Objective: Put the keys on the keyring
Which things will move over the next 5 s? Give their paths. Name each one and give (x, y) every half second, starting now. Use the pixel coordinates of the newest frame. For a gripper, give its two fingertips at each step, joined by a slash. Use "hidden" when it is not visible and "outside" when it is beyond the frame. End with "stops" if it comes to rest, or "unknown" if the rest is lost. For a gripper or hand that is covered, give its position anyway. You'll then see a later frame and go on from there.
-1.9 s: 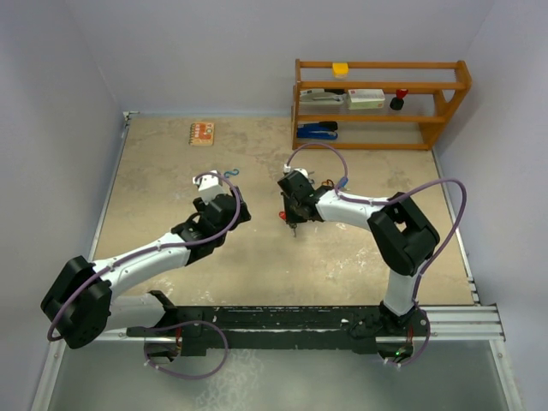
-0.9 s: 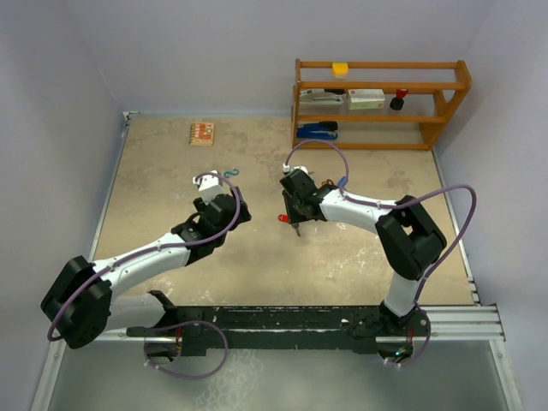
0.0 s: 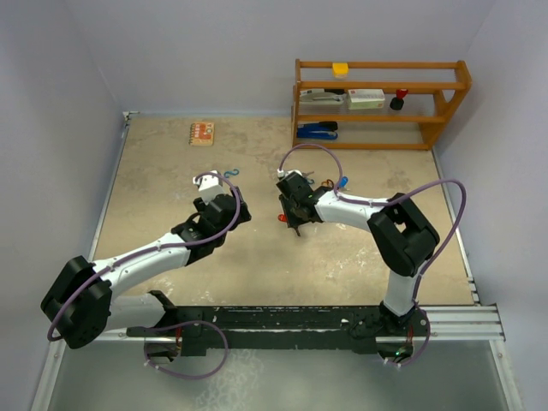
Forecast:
key with red tag: (289, 223) (294, 222) (294, 221) (295, 206) (299, 206) (300, 207) stops
robot's left gripper: (222, 211)/(244, 204) (221, 210)/(244, 204) (221, 210)/(243, 203) (219, 199)/(241, 191) (213, 183)/(233, 176) (217, 176)/(236, 169) (220, 170)/(239, 163) (226, 172)/(244, 166) (228, 178)/(246, 172) (229, 178)/(247, 173) (219, 180)/(237, 175)
robot's right gripper: (290, 222)/(296, 220) (293, 220)/(293, 220) (295, 214)/(295, 214) (295, 197)/(295, 197) (299, 198)/(299, 198) (301, 200)/(301, 200) stops

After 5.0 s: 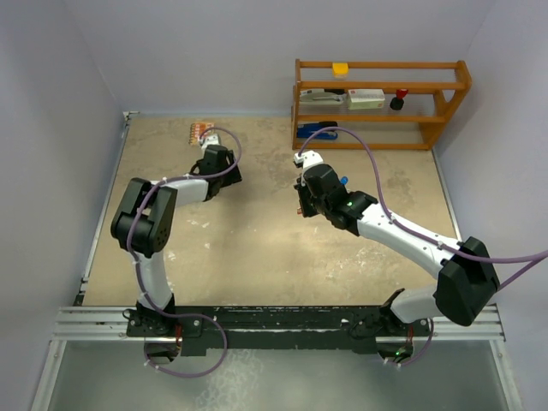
blue S-shaped keyring clip: hidden hidden hidden hidden hidden hidden hidden (275, 197) (283, 202) (289, 202) (290, 202)
robot's left gripper: (219, 180)/(237, 175) (222, 178)/(240, 176) (225, 177)/(240, 176) (228, 175)/(240, 174) (232, 175)/(236, 174) (234, 174)/(235, 174) (247, 179)/(248, 179) (271, 192)/(272, 192) (284, 200)/(285, 200) (288, 202)/(289, 202) (289, 203)/(291, 203)

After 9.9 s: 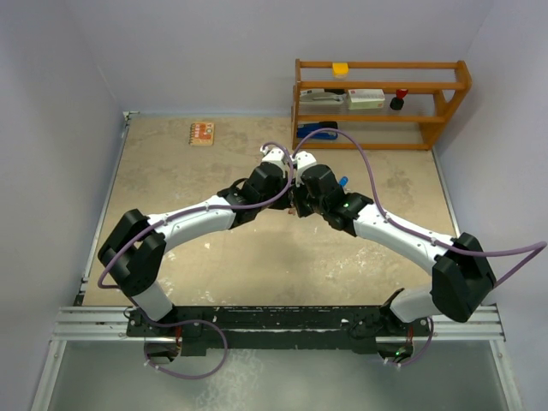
key with red tag: (293, 209) (295, 206) (295, 205) (292, 203) (289, 200) (286, 200) (287, 205) (292, 204) (293, 203) hidden hidden
robot's left gripper: (291, 196)/(292, 197) (279, 192)/(295, 193) (276, 191)/(293, 191) (268, 190)/(285, 186) (273, 191)/(288, 186) (272, 195)/(287, 189) (274, 199)/(287, 194) (278, 198)/(290, 193) stops

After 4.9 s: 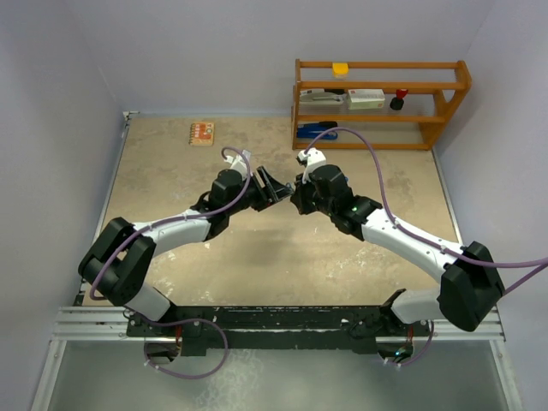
key with red tag: hidden hidden (294, 205) (292, 207) (285, 211) (278, 215) stops
blue S-shaped keyring clip: (289, 187) (289, 187) (291, 194) (289, 197) (283, 200) (276, 204) stops
robot's left gripper: (282, 197)/(292, 191) (282, 194)/(291, 186) (279, 186)/(286, 177) (255, 191)/(266, 183) (235, 197)/(248, 189) (232, 198)/(246, 190) (211, 194)/(229, 184) (202, 191)/(220, 181) (202, 192)/(220, 182) (199, 191)/(217, 182) (195, 192)/(213, 182)
robot's right gripper: (293, 197)/(293, 197) (292, 196)/(292, 196) (294, 204)/(294, 204) (293, 203)/(293, 203) (287, 203)/(287, 203) (287, 194)/(302, 189) (314, 191)/(345, 191) (319, 195)/(350, 197) (321, 193)/(352, 195) (299, 217)/(324, 204) (277, 265)/(285, 240)

